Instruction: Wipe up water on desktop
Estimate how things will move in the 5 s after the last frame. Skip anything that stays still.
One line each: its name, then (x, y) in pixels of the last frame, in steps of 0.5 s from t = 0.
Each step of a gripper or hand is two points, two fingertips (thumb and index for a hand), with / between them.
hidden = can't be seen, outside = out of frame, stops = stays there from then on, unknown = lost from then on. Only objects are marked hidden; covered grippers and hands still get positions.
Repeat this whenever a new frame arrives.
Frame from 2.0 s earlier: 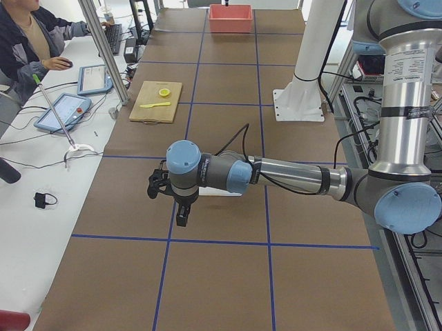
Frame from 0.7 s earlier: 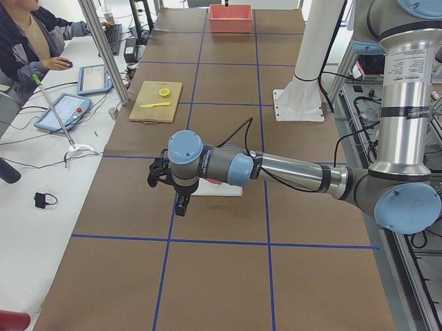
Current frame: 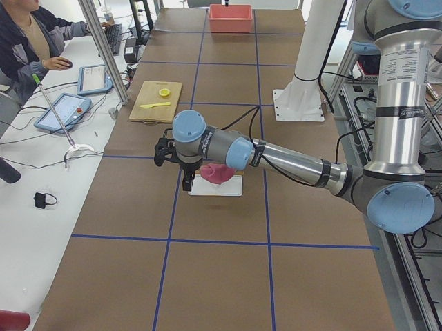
pink and grey cloth: (218, 173) (218, 173) (218, 173) (218, 173) (218, 173) (213, 161) (207, 146) (201, 131) (198, 110) (198, 87) (197, 63)
hand on the right: (106, 28)/(113, 25) (106, 28)/(113, 25) (106, 28)/(113, 25) (106, 28)/(113, 25) (106, 28)/(113, 25) (88, 22)/(93, 19) (65, 15)/(67, 11) (42, 7)/(42, 3) (35, 5)/(34, 0) stops
robot's left gripper: (187, 193)/(192, 171) (199, 173)/(201, 151) (208, 173)/(210, 154) (210, 178)/(212, 159) (210, 182)/(212, 167) (211, 177)/(212, 172) (210, 164)/(210, 164) (196, 125)/(196, 125) (191, 79)/(191, 79) (189, 55)/(189, 55) (185, 38)/(185, 38)
robot's right gripper: (227, 8)/(227, 3) (227, 8)/(226, 3) (227, 8)/(226, 4) (227, 8)/(225, 4) (227, 9)/(225, 4) (227, 9)/(225, 5) (226, 10)/(225, 5) (223, 11)/(220, 6) (221, 14)/(217, 11) (216, 18)/(212, 17) (215, 24)/(209, 24)

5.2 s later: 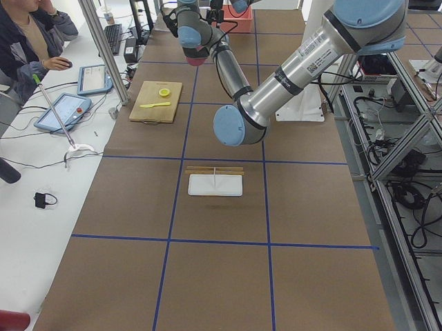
pink and grey cloth: (197, 53) (202, 51) (207, 50) (212, 50) (210, 48) (209, 47) (209, 47) (210, 46) (213, 47) (215, 48) (217, 49)
robot's left gripper: (189, 34)/(189, 34) (196, 31)/(196, 31) (202, 29)/(202, 29) (205, 29)/(205, 29) (205, 28)/(205, 28) (199, 28)/(199, 27) (200, 25)/(200, 25) (204, 25)/(204, 25) (206, 23)/(206, 23) (210, 24)/(210, 24) (210, 25)/(210, 25)
robot's right gripper: (216, 29)/(209, 29) (221, 43)/(212, 42) (222, 50)/(213, 48) (223, 52)/(213, 51) (223, 49)/(214, 48) (227, 49)/(218, 49) (228, 49)/(220, 49) (226, 47)/(219, 47) (224, 45)/(218, 46) (221, 45)/(218, 46) (219, 44)/(219, 44)

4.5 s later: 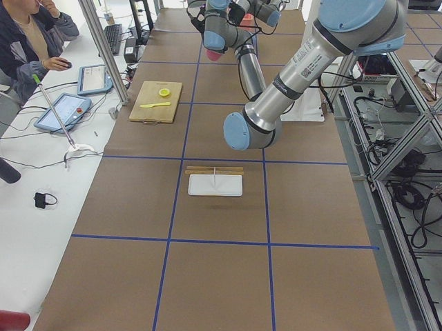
pink and grey cloth: (215, 48) (217, 49) (219, 50) (221, 49) (223, 46) (225, 56) (226, 69) (227, 76) (223, 64) (225, 64) (228, 75)
robot's left gripper: (210, 24)/(210, 24) (210, 25)/(210, 25) (210, 28)/(208, 25) (201, 39)/(190, 23) (183, 65)/(175, 45) (170, 87)/(164, 65) (161, 114)/(160, 92) (158, 167)/(165, 146) (158, 196)/(169, 176) (160, 201)/(173, 181) (161, 201)/(173, 181)
robot's right gripper: (221, 45)/(218, 46) (219, 44)/(219, 44) (220, 44)/(220, 44) (221, 41)/(220, 41) (223, 43)/(223, 43) (224, 62)/(224, 61) (231, 77)/(231, 76) (233, 80)/(233, 80) (229, 64)/(229, 64) (228, 56)/(228, 56) (233, 72)/(233, 72)

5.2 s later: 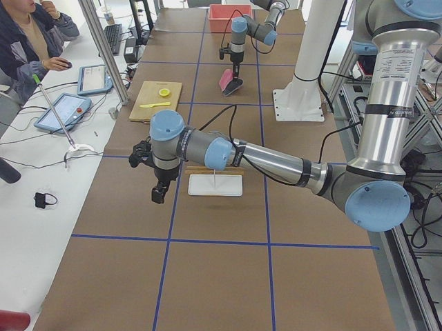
pink and grey cloth: (230, 83) (228, 79) (226, 61) (225, 41) (223, 21) (228, 5) hidden hidden hidden hidden hidden
robot's left gripper: (161, 201)/(173, 181) (161, 200)/(173, 180) (162, 201)/(173, 180) (163, 201)/(174, 180) (164, 202)/(175, 181) (164, 202)/(175, 181) (164, 202)/(175, 181) (165, 203)/(175, 182) (178, 219)/(186, 196) (185, 224)/(191, 200) (190, 224)/(195, 201)
robot's right gripper: (235, 80)/(235, 80) (234, 80)/(234, 80) (232, 60)/(231, 60) (228, 43)/(228, 43) (228, 18)/(228, 18) (233, 2)/(233, 1) outside (238, 2)/outside (232, 0)/outside (227, 1)/outside (225, 4)/outside

